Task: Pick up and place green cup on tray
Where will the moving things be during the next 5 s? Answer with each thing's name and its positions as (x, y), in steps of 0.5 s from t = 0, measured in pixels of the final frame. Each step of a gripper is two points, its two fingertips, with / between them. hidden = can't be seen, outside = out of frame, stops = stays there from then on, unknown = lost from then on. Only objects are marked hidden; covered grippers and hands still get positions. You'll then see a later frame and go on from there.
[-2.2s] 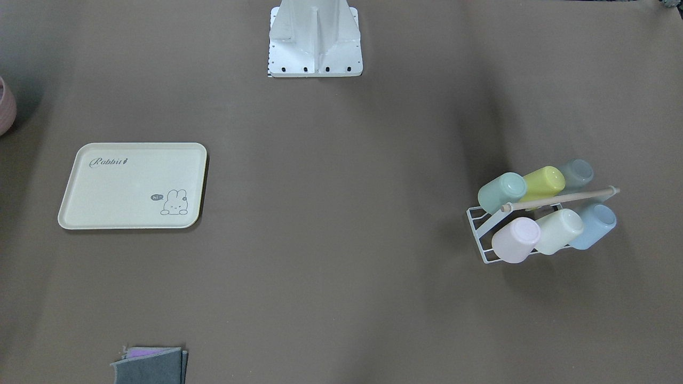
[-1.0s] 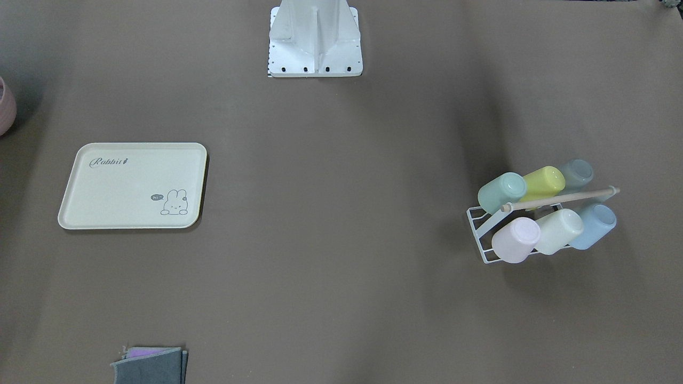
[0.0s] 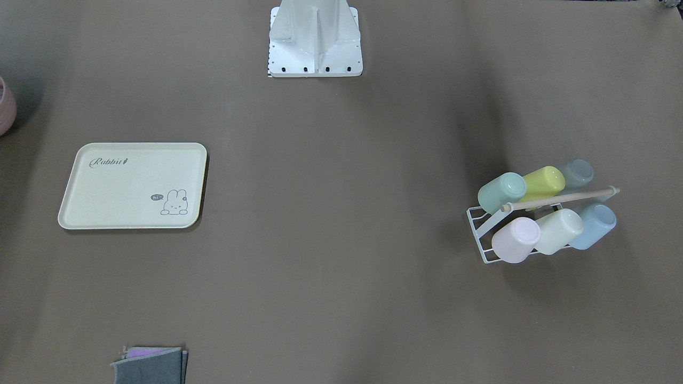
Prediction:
robot's left gripper: outside outside outside/(664, 117) (656, 135)/(609, 122) (604, 130)/(559, 115) (546, 124)/(513, 103) (533, 132)/(510, 112) (532, 159)/(519, 135) (516, 179)/(510, 151) (506, 194)/(503, 164) (491, 193)/(496, 163)
robot's right gripper: outside outside outside outside outside (27, 173)/outside (52, 174)/(12, 179) (57, 180)/(17, 185) (59, 188)/(19, 189) (61, 190)/(22, 191) (70, 189)/(32, 191)

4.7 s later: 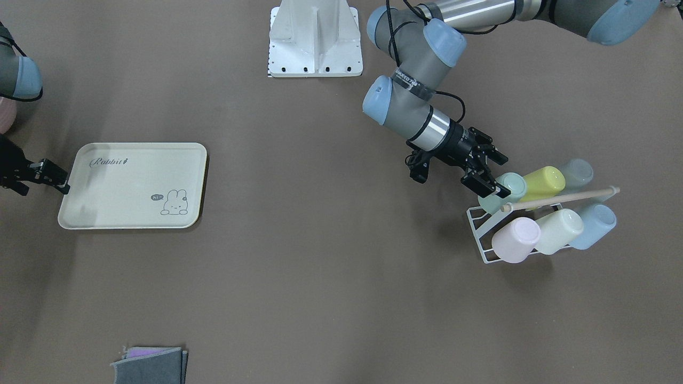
white rabbit tray: (133, 186) (133, 186) (133, 186) (134, 186) (135, 186) (134, 187) (133, 188) (149, 200) (192, 210) (238, 219) (276, 223)
robot's left gripper: (506, 194)/(505, 164) (486, 195)/(493, 165) (488, 202)/(498, 172) (494, 208)/(505, 178) (499, 212)/(511, 182) (504, 215)/(516, 186) (518, 218)/(528, 188) (519, 218)/(528, 191) (509, 221)/(519, 194) (509, 216)/(519, 190) (511, 212)/(519, 188)
robot's right gripper: (65, 190)/(26, 192) (72, 188)/(35, 190) (81, 184)/(49, 186) (78, 185)/(60, 187) (76, 186)/(70, 187) (77, 185)/(75, 185) (64, 188)/(63, 189) (76, 199)/(75, 200) (130, 217)/(128, 217) (173, 229)/(171, 230) (213, 224)/(211, 224)

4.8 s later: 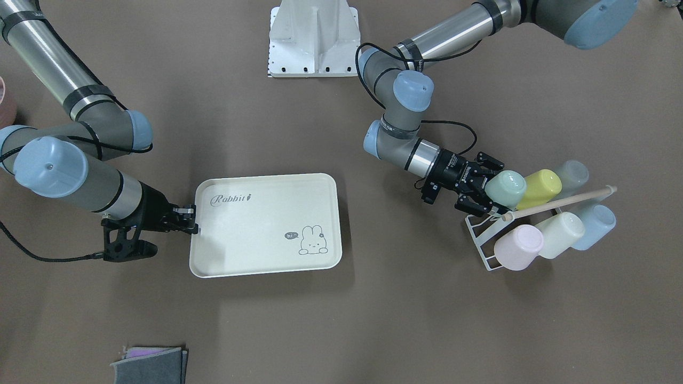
green cup: (503, 190) (502, 179) (502, 165) (504, 146) (472, 161) (440, 175) (386, 196) (359, 197) (332, 198) (328, 201) (332, 205)
white rabbit tray: (266, 225) (290, 219) (308, 215) (316, 214) (317, 217) stops
robot's left gripper: (511, 212)/(520, 188) (509, 209)/(518, 185) (511, 186)/(521, 161) (513, 168)/(516, 145) (493, 167)/(480, 152) (455, 187)/(430, 178) (405, 212)/(377, 201) (358, 230)/(331, 213) (334, 223)/(306, 206) (332, 224)/(303, 213) (344, 222)/(314, 215)
robot's right gripper: (197, 229)/(195, 229) (228, 218)/(227, 218) (244, 214)/(242, 214) (250, 213)/(248, 214) (254, 215)/(248, 215) (248, 223)/(216, 226) (167, 232)/(124, 236) (42, 194)/outside outside outside outside

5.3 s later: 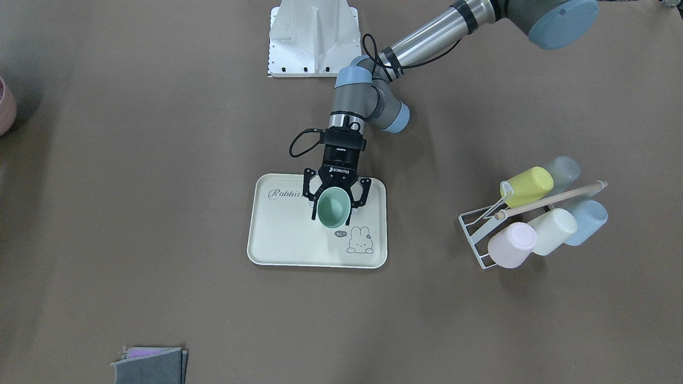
green cup: (334, 207) (323, 215) (325, 224) (327, 230) (327, 229) (327, 228) (324, 222) (322, 217) (321, 213) stops
robot's left gripper: (345, 226)/(315, 221) (334, 233)/(305, 229) (339, 243)/(309, 240) (340, 248)/(310, 244) (340, 247)/(310, 244) (339, 244)/(310, 241) (342, 237)/(304, 232) (339, 226)/(300, 219) (337, 215)/(301, 203) (329, 209)/(294, 193) (336, 203)/(303, 187)

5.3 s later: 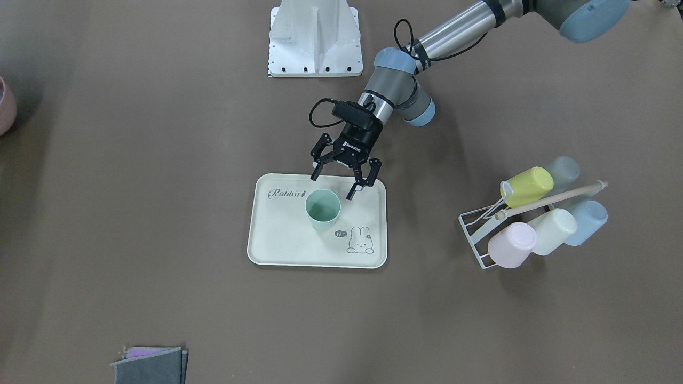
robot's left gripper: (345, 200)/(313, 182) (354, 213)/(321, 193) (376, 217)/(339, 196) (476, 230)/(431, 213) (618, 217)/(569, 210) outside/(662, 175) outside outside outside stops

